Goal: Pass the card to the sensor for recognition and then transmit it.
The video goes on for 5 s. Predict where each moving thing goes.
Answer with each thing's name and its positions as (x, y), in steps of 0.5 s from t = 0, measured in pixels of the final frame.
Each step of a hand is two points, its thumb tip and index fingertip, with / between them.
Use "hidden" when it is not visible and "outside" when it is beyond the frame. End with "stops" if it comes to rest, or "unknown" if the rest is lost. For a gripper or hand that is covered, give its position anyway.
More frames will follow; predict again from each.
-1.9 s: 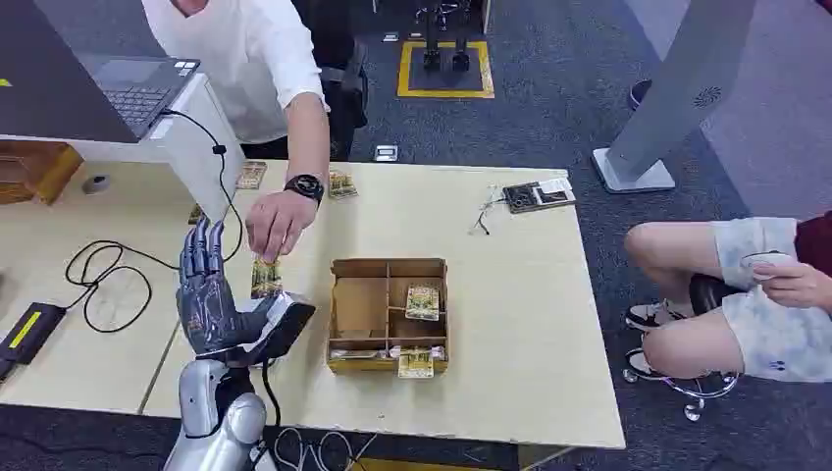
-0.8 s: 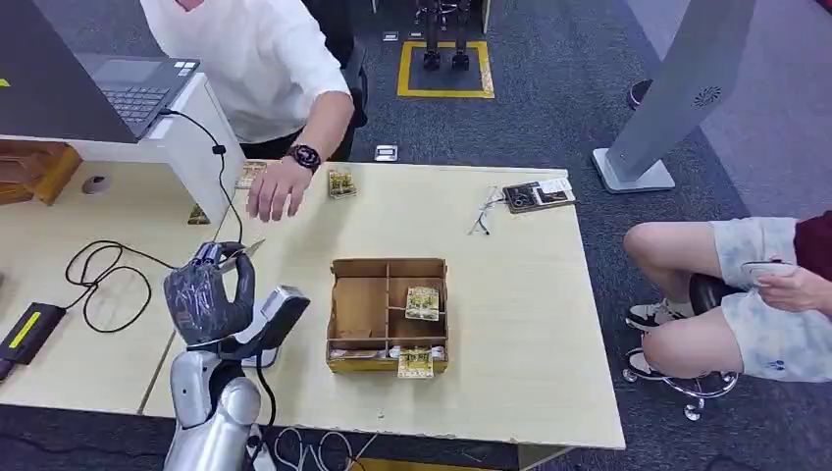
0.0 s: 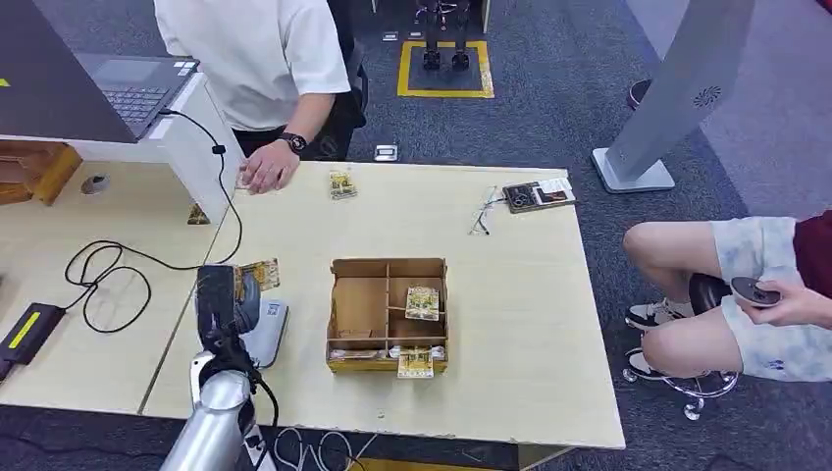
yellow printed card: (257, 276) (269, 295) (269, 298) (263, 295) (217, 293) (192, 289) (174, 277) (180, 259) (206, 248) (237, 215) (255, 175)
light gray card reader: (260, 332) (260, 332) (257, 332) (247, 328) (214, 329) (210, 332) (208, 334) (208, 334) (208, 334) (208, 334) (218, 334)
white oval handheld device: (755, 293) (734, 306) (719, 315) (698, 328) (702, 337) (724, 326) (757, 299) (764, 259) (725, 244) (740, 245) (782, 254)
left robot hand: (251, 277)/(241, 269) (263, 294)/(250, 286) (260, 298)/(247, 288) (254, 295)/(238, 281) (218, 295)/(204, 284) (196, 292)/(181, 281) (177, 281)/(162, 271) (180, 262)/(168, 251) (209, 252)/(199, 238) (237, 256)/(202, 223) (258, 274)/(190, 220)
human hand with watch on the left: (244, 168)/(244, 186) (243, 159)/(244, 180) (241, 165)/(247, 187) (241, 167)/(246, 189) (243, 167)/(246, 187) (243, 164)/(246, 186) (234, 169)/(237, 189) (209, 192)/(213, 211) (210, 216)/(213, 232) (248, 204)/(246, 214) (257, 201)/(258, 213)
human hand on the right: (758, 285)/(740, 304) (734, 297)/(719, 315) (718, 304)/(703, 325) (697, 317)/(686, 338) (699, 327)/(692, 349) (721, 314)/(710, 336) (754, 295)/(738, 309) (759, 267)/(744, 272) (715, 248)/(711, 259) (727, 247)/(722, 259) (772, 256)/(762, 269)

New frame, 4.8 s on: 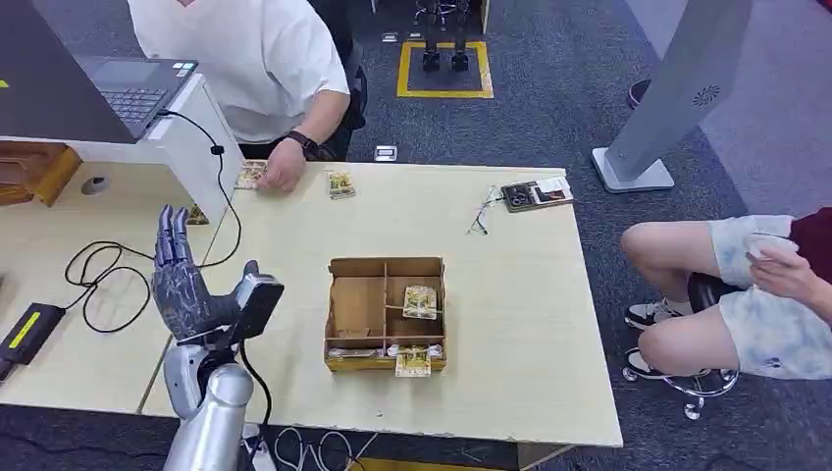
light gray card reader: (208, 334) (233, 332) (257, 331) (293, 336) (302, 338) stops
white oval handheld device: (772, 248) (796, 262) (819, 275) (814, 269) (813, 264) (813, 251) (812, 237) (801, 221) (787, 217) (783, 220) (793, 206)
left robot hand: (252, 263)/(182, 208) (266, 291)/(201, 238) (281, 319)/(220, 268) (299, 354)/(278, 302) (318, 401)/(328, 342) (321, 407)/(336, 347) (327, 410)/(347, 351) (345, 403)/(372, 346) (359, 389)/(387, 336) (366, 375)/(380, 347) (370, 367)/(378, 348)
human hand with watch on the left: (264, 176)/(260, 187) (248, 240)/(255, 251) (231, 304)/(250, 315) (286, 296)/(300, 305) (325, 280)/(337, 267) (330, 270)/(345, 265) (329, 257)/(346, 259) (321, 236)/(333, 234) (373, 220)/(383, 217) (375, 219)/(384, 216) (353, 198)/(360, 207)
human hand on the right: (762, 252)/(751, 264) (788, 262)/(779, 277) (815, 272)/(806, 289) (807, 262)/(799, 284) (809, 261)/(803, 280) (809, 248)/(801, 265) (806, 233)/(795, 248) (793, 215)/(780, 224) (779, 213)/(767, 220) (777, 217)/(763, 224) (787, 203)/(772, 212)

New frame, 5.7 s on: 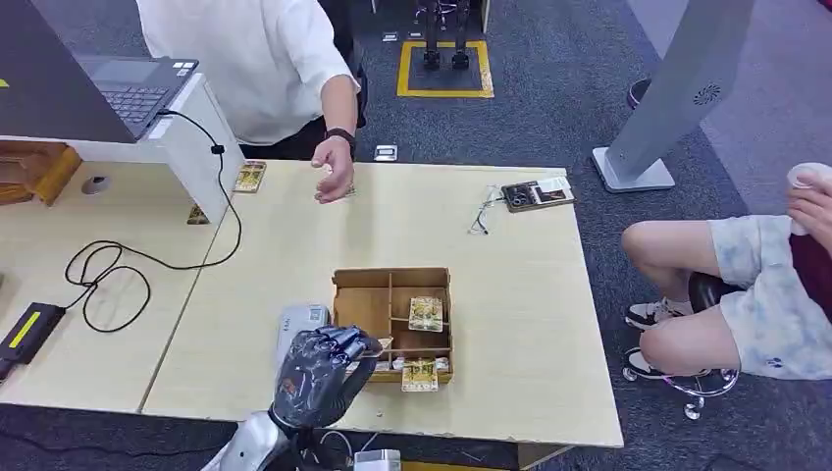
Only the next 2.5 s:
small thin packet: (369, 350) (346, 302) (323, 255) (300, 207) hidden hidden
white oval handheld device: (811, 178) (772, 183) (733, 188) (694, 193) (746, 196) (788, 199)
left robot hand: (373, 359)/(378, 346) (351, 310)/(353, 297) (328, 261)/(327, 247) (306, 212)/(302, 198) (321, 229)/(294, 184) (333, 242)/(289, 173)
human hand with watch on the left: (315, 163)/(317, 190) (310, 176)/(315, 196) (306, 189)/(312, 202) (302, 202)/(309, 208) (265, 189)/(272, 198) (237, 180)/(242, 190)
human hand on the right: (806, 177)/(790, 190) (766, 182)/(753, 195) (725, 187)/(716, 200) (685, 193)/(679, 206) (735, 195)/(726, 209) (775, 198)/(763, 212)

